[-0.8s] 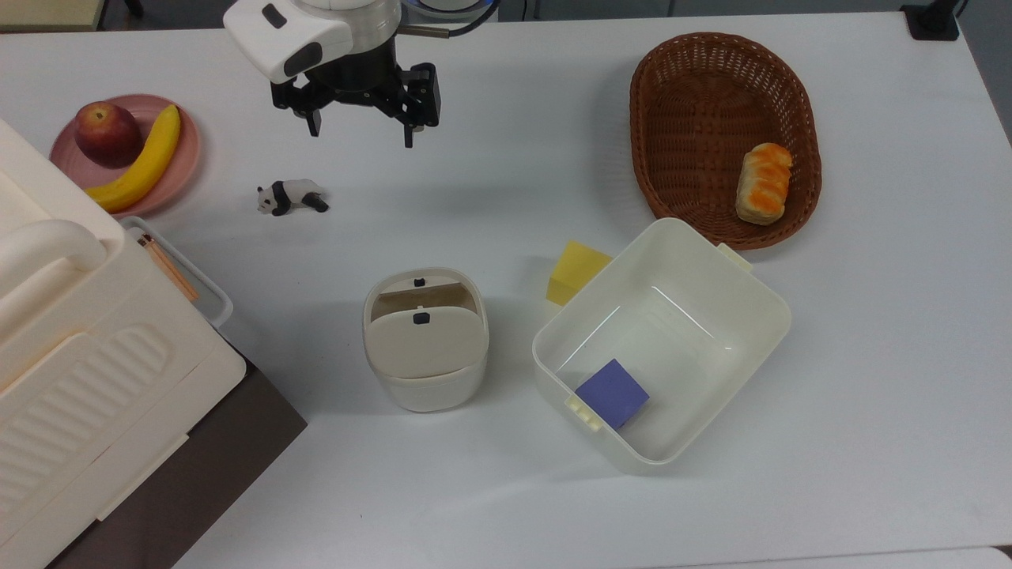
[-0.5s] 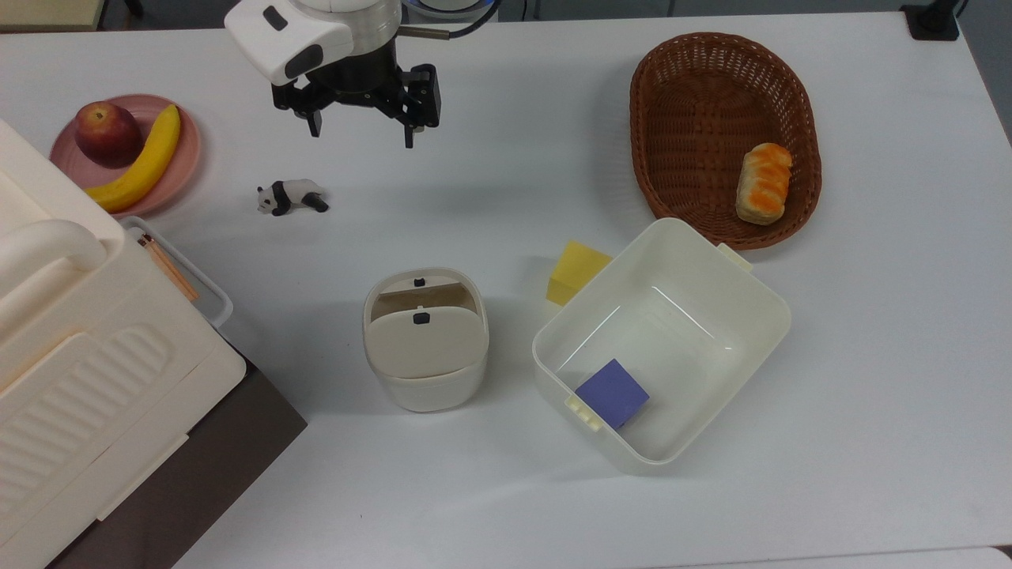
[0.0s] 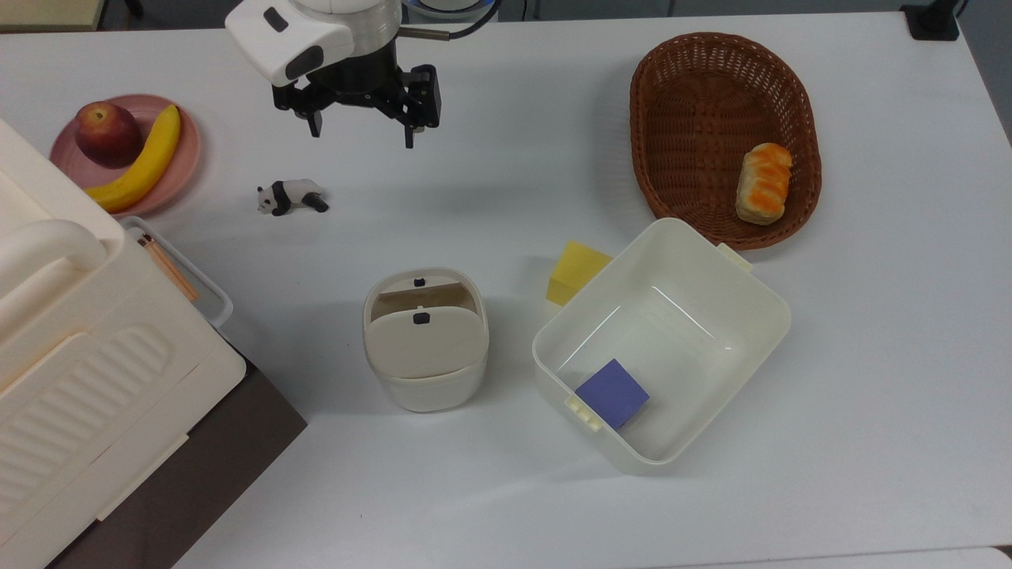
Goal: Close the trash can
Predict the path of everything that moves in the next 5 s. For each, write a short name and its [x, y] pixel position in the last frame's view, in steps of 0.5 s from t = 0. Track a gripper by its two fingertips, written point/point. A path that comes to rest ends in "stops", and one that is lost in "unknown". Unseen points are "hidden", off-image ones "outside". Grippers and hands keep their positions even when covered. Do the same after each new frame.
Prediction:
gripper: [322, 132]/[407, 142] [367, 148]/[402, 149] [388, 224]/[389, 224] [393, 338]/[394, 338] [421, 330]/[422, 330] [424, 311]/[425, 311] [425, 315]/[426, 315] [418, 214]/[427, 214] [418, 212]/[426, 212] [410, 273]/[411, 273] [411, 350]/[412, 350]

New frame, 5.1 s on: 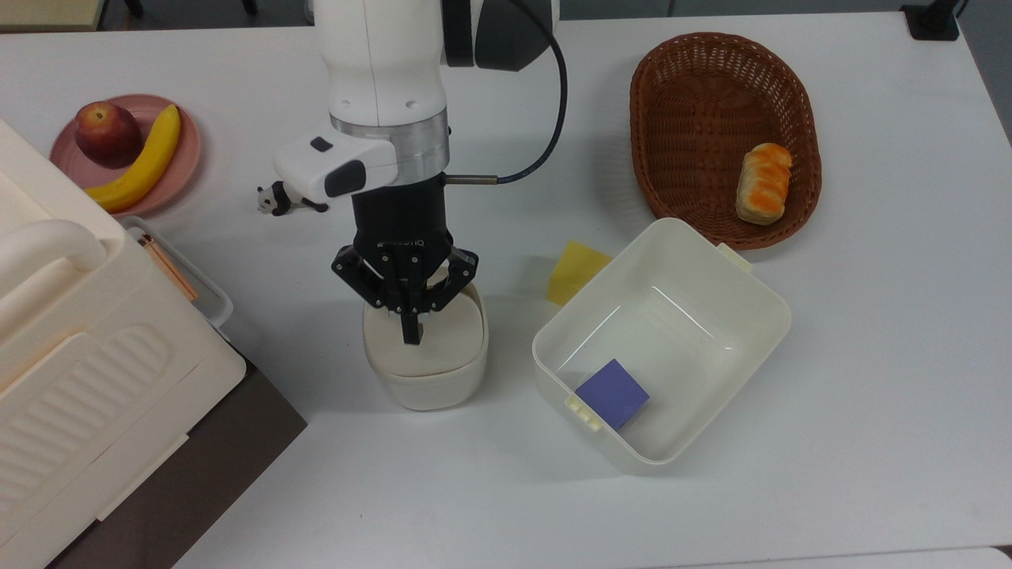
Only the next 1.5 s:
gripper: [415, 340]/[416, 340] [425, 309]/[425, 309] [427, 312]/[428, 312] [419, 179]/[436, 180]

